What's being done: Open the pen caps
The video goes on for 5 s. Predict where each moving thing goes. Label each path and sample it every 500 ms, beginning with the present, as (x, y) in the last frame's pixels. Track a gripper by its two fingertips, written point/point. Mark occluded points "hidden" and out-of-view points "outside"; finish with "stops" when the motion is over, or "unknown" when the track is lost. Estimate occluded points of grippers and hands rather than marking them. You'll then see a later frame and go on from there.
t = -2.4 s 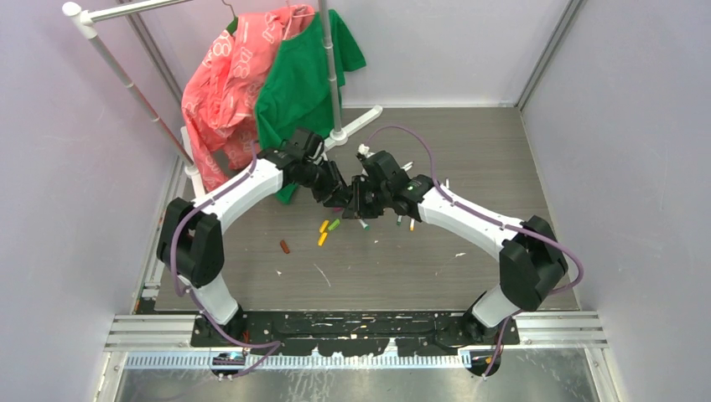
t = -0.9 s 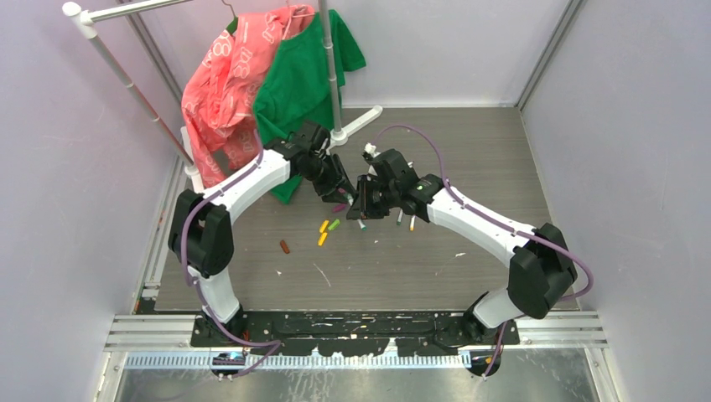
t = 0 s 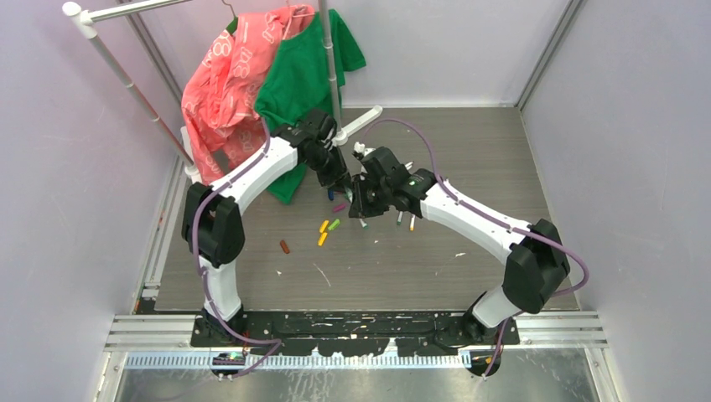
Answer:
white pen with green end: (355, 209) hidden hidden hidden (377, 207) (381, 210) (388, 214) hidden hidden hidden hidden
robot's left gripper: (353, 192)/(355, 191) (360, 194)/(362, 192) (363, 200)/(365, 199) (360, 210)/(362, 208) (364, 196)/(366, 194) (314, 174)/(314, 174) (338, 190)/(343, 184) (317, 212)/(325, 207) (299, 215)/(308, 210) (293, 212)/(302, 207) (290, 214)/(300, 209)
robot's right gripper: (353, 213)/(356, 213) (367, 209)/(369, 207) (372, 214)/(375, 212) (365, 225)/(368, 224) (370, 212)/(373, 212) (394, 220)/(397, 221) (386, 218)/(389, 218) (384, 231)/(387, 231) (379, 236)/(382, 236) (390, 228)/(393, 228) (422, 214)/(425, 214)

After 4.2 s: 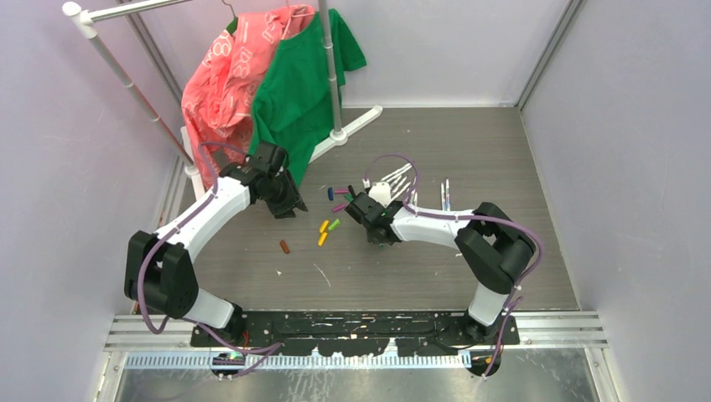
white pen with green end: hidden hidden hidden (424, 222) (428, 227) (428, 227) (428, 227) (428, 226) (428, 227) (418, 232) (382, 238)
robot's left gripper: (295, 214)/(305, 209) (292, 212)/(302, 207) (287, 216)/(297, 211) (286, 217)/(295, 212) (282, 212)/(293, 207) (267, 195)/(278, 189) (271, 198)/(281, 192) (274, 198)/(284, 191) (278, 199)/(290, 192) (299, 207)/(315, 195) (324, 216)/(339, 205)
robot's right gripper: (380, 235)/(383, 235) (402, 214)/(405, 214) (422, 220)/(425, 220) (421, 224)/(429, 225) (418, 221)/(433, 222) (417, 196)/(436, 199) (422, 218)/(440, 220) (423, 226)/(437, 229) (429, 231)/(429, 231) (421, 229)/(422, 230) (381, 240)/(382, 240)

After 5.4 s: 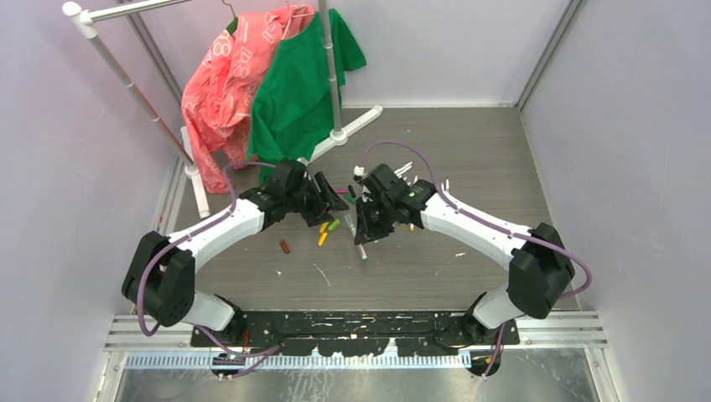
white pen with green end: (357, 239) (346, 237) (344, 234) (342, 232) (337, 227) (332, 221) (329, 217) (329, 215) (333, 214) hidden hidden
robot's left gripper: (334, 217)/(347, 207) (342, 214)/(349, 207) (344, 215)/(345, 214) (339, 212)/(340, 210) (332, 210)/(332, 209) (320, 204)/(320, 202) (316, 203)/(317, 202) (314, 202)/(315, 201) (320, 201)/(320, 199) (327, 205)/(328, 203) (329, 193)/(331, 192)
robot's right gripper: (358, 242)/(359, 241) (346, 238)/(347, 238) (346, 237)/(347, 237) (340, 234)/(343, 235) (333, 229)/(336, 230) (326, 220)/(329, 221) (325, 220)/(327, 221) (325, 218)/(328, 219) (334, 219)/(337, 218) (340, 226)/(344, 224) (343, 227)/(346, 225)

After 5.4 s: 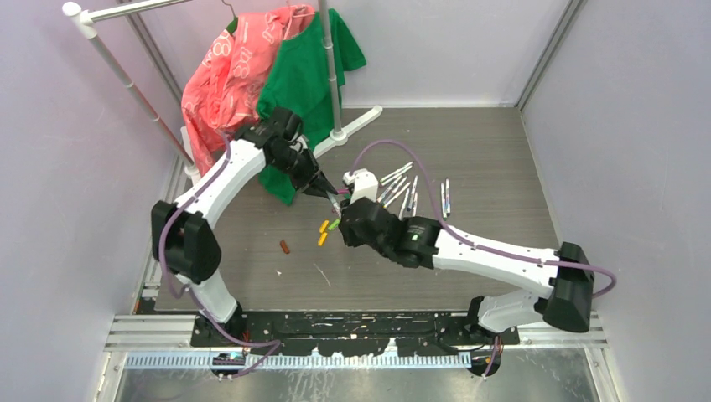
white pen with green end: (339, 210) (339, 206) (340, 202) (337, 196) (334, 192) (333, 193) (332, 195) (332, 194) (331, 197) (329, 201) (326, 201)
robot's left gripper: (332, 193)/(333, 192) (331, 184)/(333, 183) (302, 170)/(304, 167) (324, 173)/(328, 162) (322, 190)/(327, 177) (326, 188)/(330, 176) (330, 182)/(331, 179) (332, 178)/(333, 176) (331, 178)/(333, 176) (332, 181)/(334, 179) (324, 173)/(326, 172)
robot's right gripper: (341, 228)/(345, 227) (353, 214)/(355, 215) (352, 213)/(353, 215) (349, 213)/(351, 215) (344, 203)/(346, 205) (337, 203)/(339, 205) (332, 207)/(334, 208) (330, 207)/(332, 208) (322, 205)/(324, 207) (320, 201)/(321, 202) (314, 196)/(315, 199)

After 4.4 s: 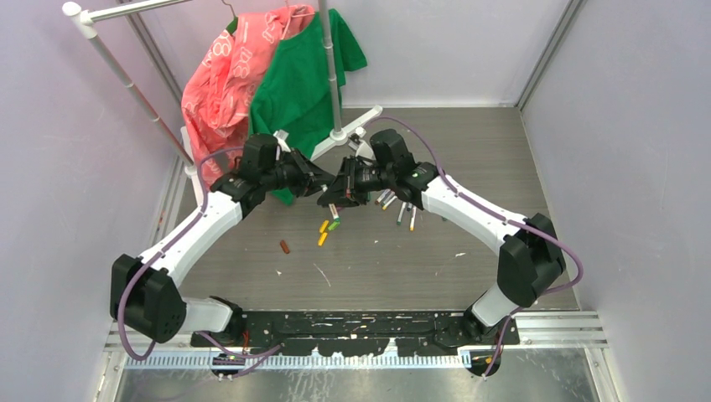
white pen with green end: (330, 201) (326, 201) (329, 201) (340, 204) (344, 211) (343, 213) (344, 210) (340, 204) (335, 195) (329, 185) (322, 182)
robot's left gripper: (334, 182)/(336, 180) (324, 173)/(326, 171) (325, 172)/(328, 170) (333, 179)/(336, 177) (294, 163)/(294, 163) (312, 177)/(317, 171) (321, 192)/(325, 181) (323, 195)/(327, 182) (319, 199)/(323, 185) (314, 185)/(315, 171) (313, 180)/(314, 169)
robot's right gripper: (321, 202)/(322, 202) (314, 196)/(315, 198) (319, 193)/(319, 196) (334, 198)/(335, 201) (342, 211)/(343, 214) (340, 209)/(342, 211) (343, 214)/(346, 215) (339, 207)/(342, 208) (331, 192)/(333, 194) (320, 180)/(321, 183) (316, 176)/(316, 180)

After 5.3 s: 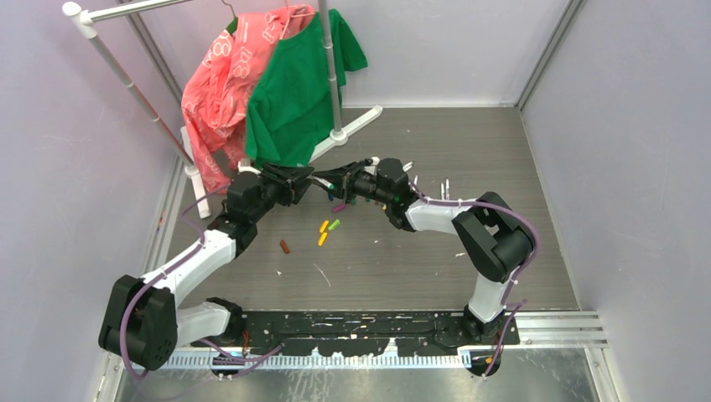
white pen with green end: (319, 180) (319, 182) (321, 184) (328, 188) (334, 191) (337, 196) (337, 209) (338, 225) (334, 223) (329, 213) (325, 205)
robot's left gripper: (311, 178)/(311, 168) (309, 168)/(309, 166) (309, 170)/(309, 168) (315, 175)/(316, 173) (319, 181)/(319, 178) (319, 184)/(320, 181) (281, 171)/(281, 171) (297, 175)/(298, 167) (305, 198)/(308, 185) (305, 212)/(309, 198) (310, 211)/(314, 197)
robot's right gripper: (312, 176)/(312, 179) (312, 178)/(311, 182) (314, 179)/(313, 183) (325, 184)/(324, 188) (336, 191)/(335, 195) (344, 198)/(344, 202) (351, 212)/(351, 216) (352, 229)/(354, 231) (345, 225)/(348, 227) (335, 211)/(337, 214) (327, 205)/(329, 208)

